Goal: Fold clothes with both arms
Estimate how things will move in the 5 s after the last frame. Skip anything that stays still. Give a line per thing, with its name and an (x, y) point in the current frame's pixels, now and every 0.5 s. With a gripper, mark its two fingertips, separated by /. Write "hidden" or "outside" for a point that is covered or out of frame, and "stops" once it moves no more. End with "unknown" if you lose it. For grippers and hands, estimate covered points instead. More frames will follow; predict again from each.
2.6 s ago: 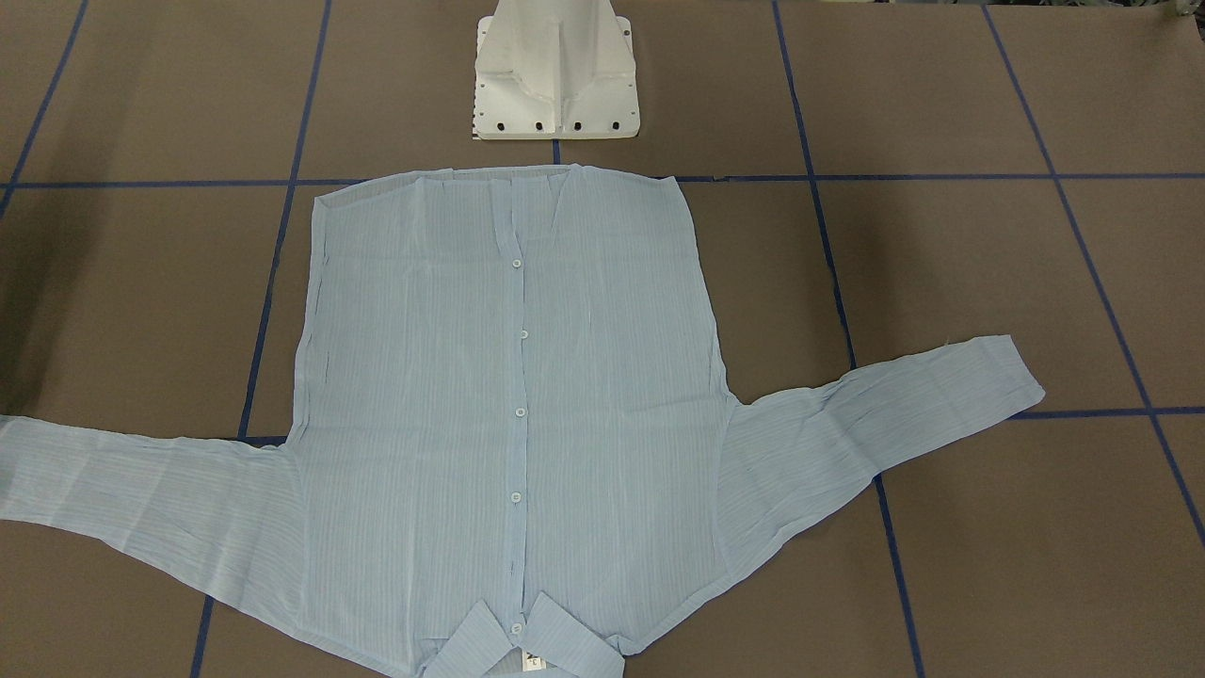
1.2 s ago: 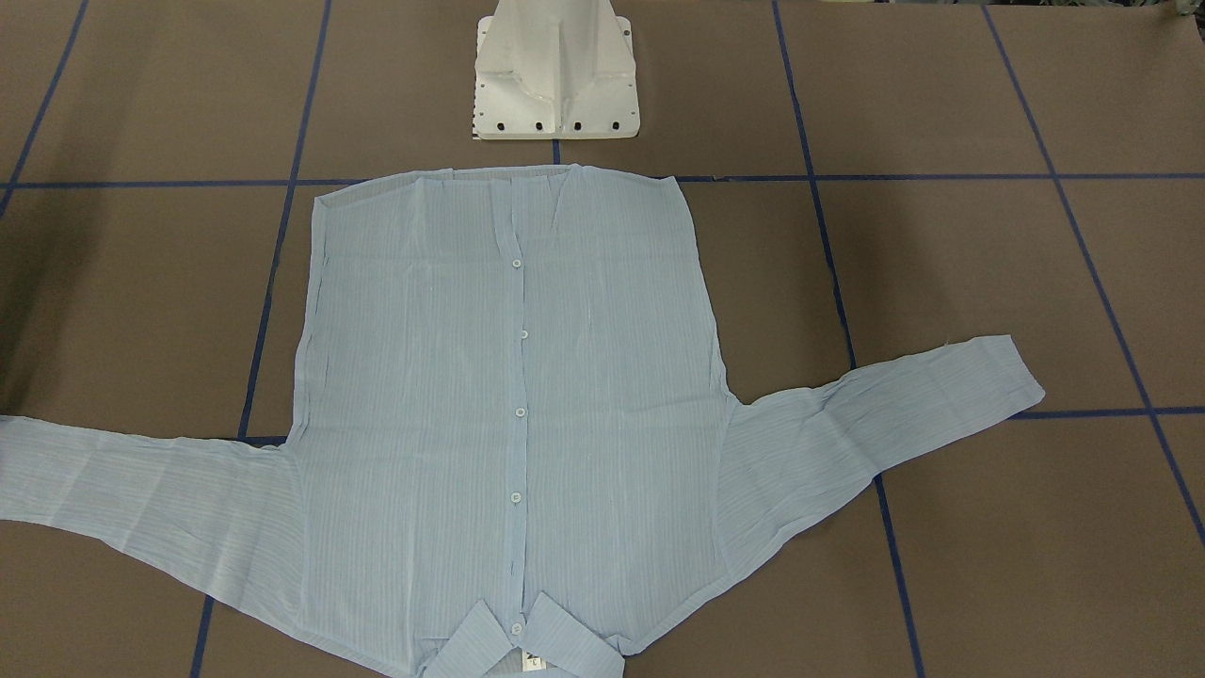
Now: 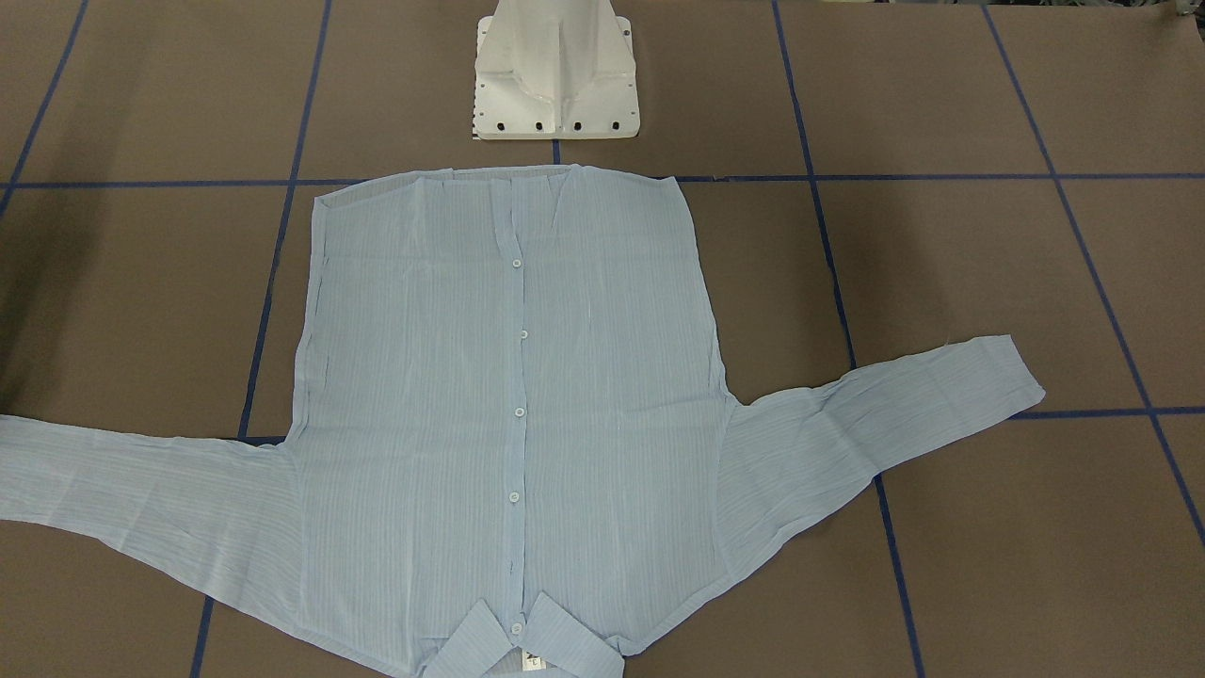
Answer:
light blue button-up shirt: (505, 429) (505, 429) (505, 429) (505, 429) (505, 429) (507, 429) (522, 428) (542, 423) stops
robot's right gripper: outside outside outside outside outside (38, 460)/(37, 460) (177, 479)/(177, 479) (430, 471)/(430, 472) (571, 454)/(570, 454) (644, 428)/(622, 442) (671, 407)/(606, 440)

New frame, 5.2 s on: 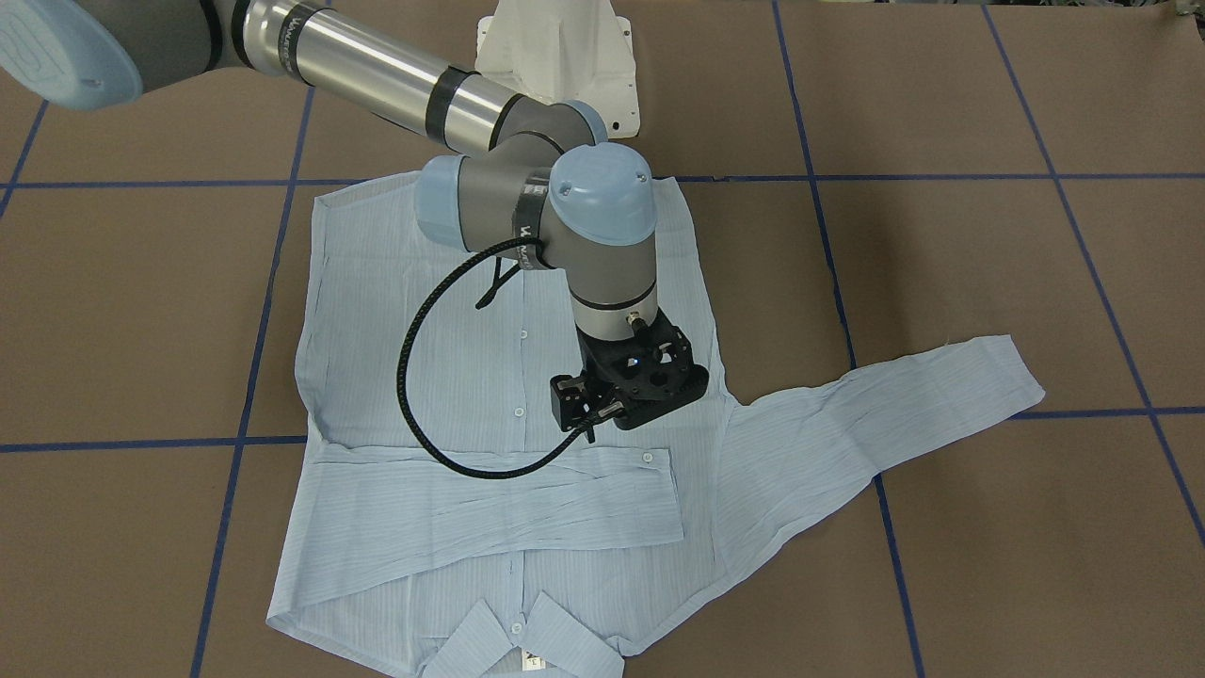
robot's left gripper: outside (1151, 348)/(1094, 352) (1044, 348)/(997, 362) (1044, 354)/(1001, 369) (1034, 356)/(998, 369) (1029, 357)/(997, 368) (1025, 358)/(1000, 366) (1024, 356)/(1004, 363) (1018, 357)/(1005, 362) (1003, 355)/(1003, 355) (982, 353)/(982, 353)
robot's right gripper: (660, 406)/(592, 437) (570, 407)/(492, 431) (507, 407)/(427, 429) (504, 406)/(423, 427) (502, 406)/(421, 427) (499, 406)/(419, 427) (497, 407)/(417, 427) (496, 408)/(415, 428) (493, 408)/(413, 428) (479, 410)/(399, 429) (389, 409)/(306, 427)

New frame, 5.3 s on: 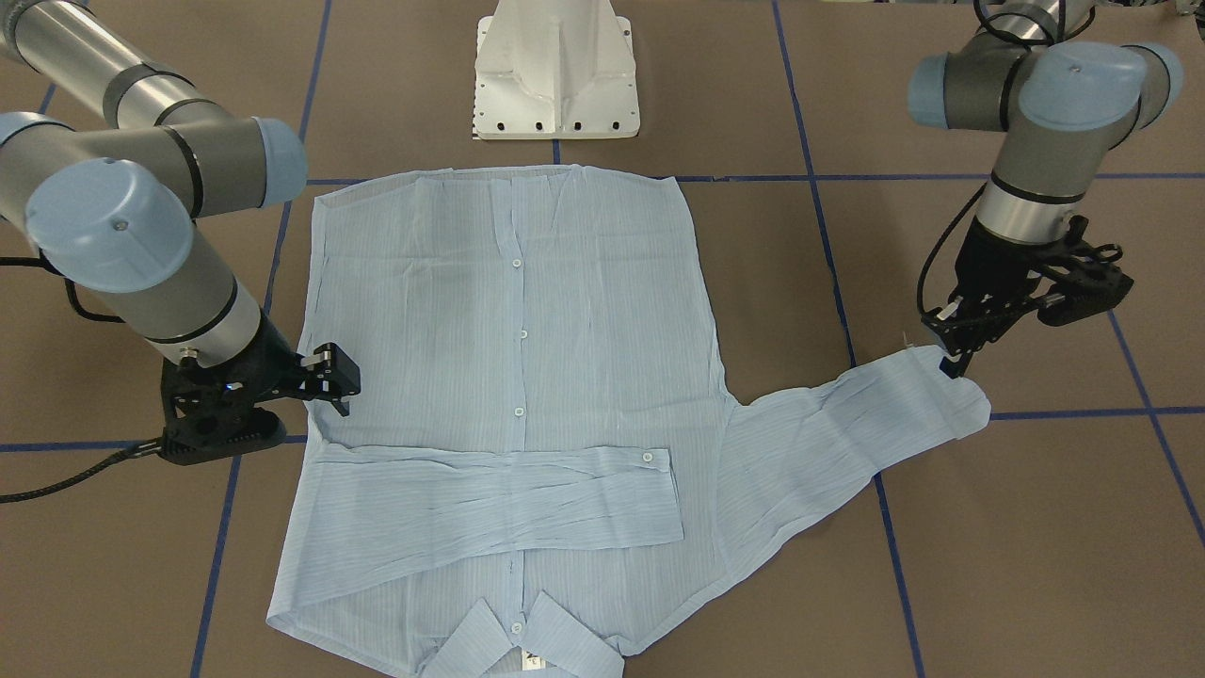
light blue button-up shirt: (544, 420) (528, 419) (511, 418) stops
robot's left gripper: (928, 382)/(928, 382) (773, 387)/(772, 388) (564, 428)/(564, 428) (503, 412)/(502, 412) (428, 401)/(428, 401) (378, 345)/(344, 346) (441, 341)/(372, 341) (534, 334)/(468, 335) (653, 278)/(589, 275) (670, 261)/(607, 257) (670, 260)/(607, 256)
robot's right gripper: (320, 409)/(234, 427) (217, 410)/(125, 431) (189, 408)/(97, 428) (188, 409)/(96, 429) (186, 412)/(95, 431) (193, 410)/(102, 430) (210, 396)/(122, 417) (240, 367)/(159, 381) (309, 309)/(241, 319) (342, 241)/(279, 248) (352, 222)/(292, 227)

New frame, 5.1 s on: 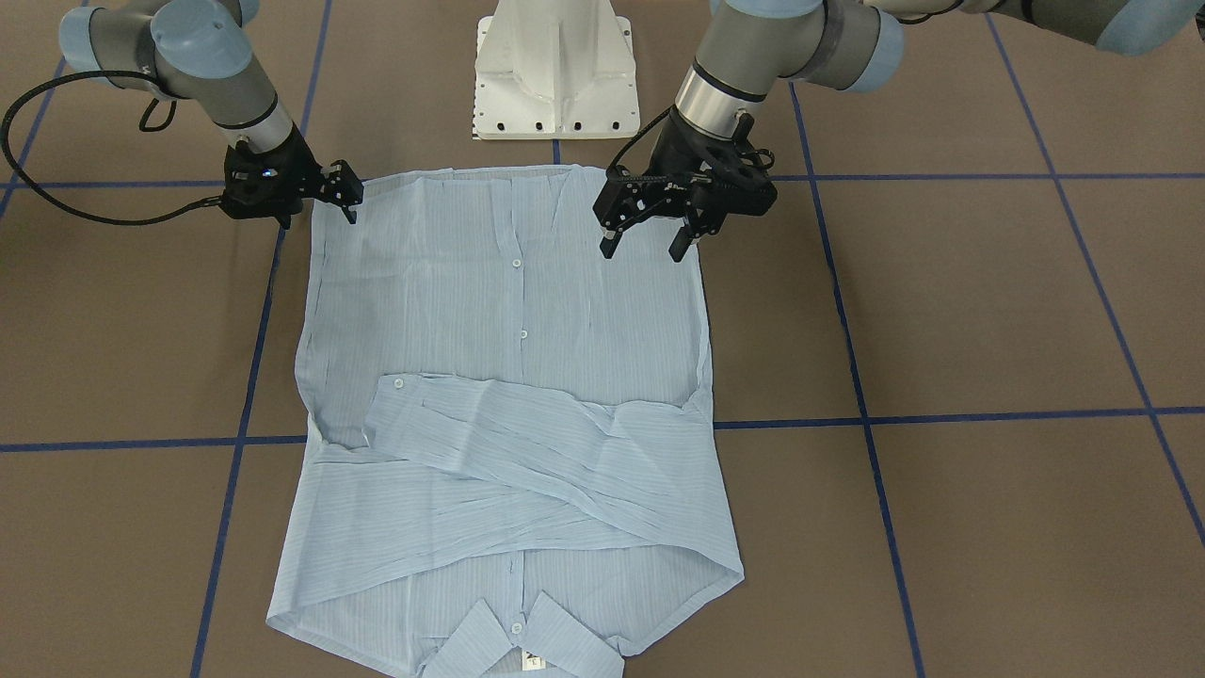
robot's left gripper: (670, 260)/(607, 256) (669, 259)/(606, 254) (670, 259)/(607, 255) (670, 259)/(607, 255) (670, 259)/(608, 255) (671, 260)/(609, 256) (671, 260)/(609, 256) (671, 260)/(609, 256) (672, 261)/(611, 257) (680, 263)/(619, 260) (706, 249)/(649, 249)
robot's right gripper: (352, 221)/(291, 225) (350, 213)/(296, 217) (347, 210)/(301, 213) (341, 212)/(302, 215) (337, 210)/(301, 212) (335, 205)/(299, 207) (337, 202)/(303, 204) (328, 203)/(312, 204) (325, 204)/(312, 204) (324, 203)/(323, 203) (327, 201)/(326, 201)

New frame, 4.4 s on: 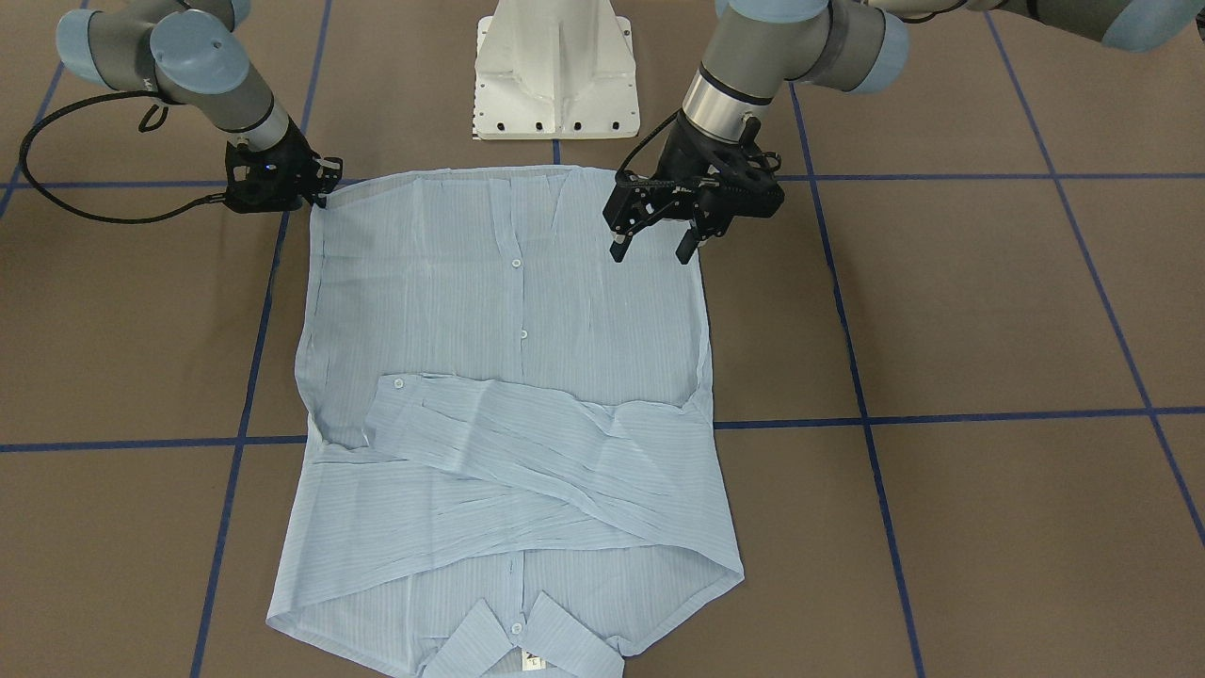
robot's left gripper: (678, 262)/(617, 259) (696, 258)/(638, 257) (706, 212)/(655, 215) (696, 185)/(648, 191) (691, 183)/(652, 189) (687, 184)/(655, 189) (685, 187)/(659, 191) (678, 189)/(666, 191) (670, 190)/(670, 190) (675, 196)/(675, 196) (689, 209)/(689, 209)

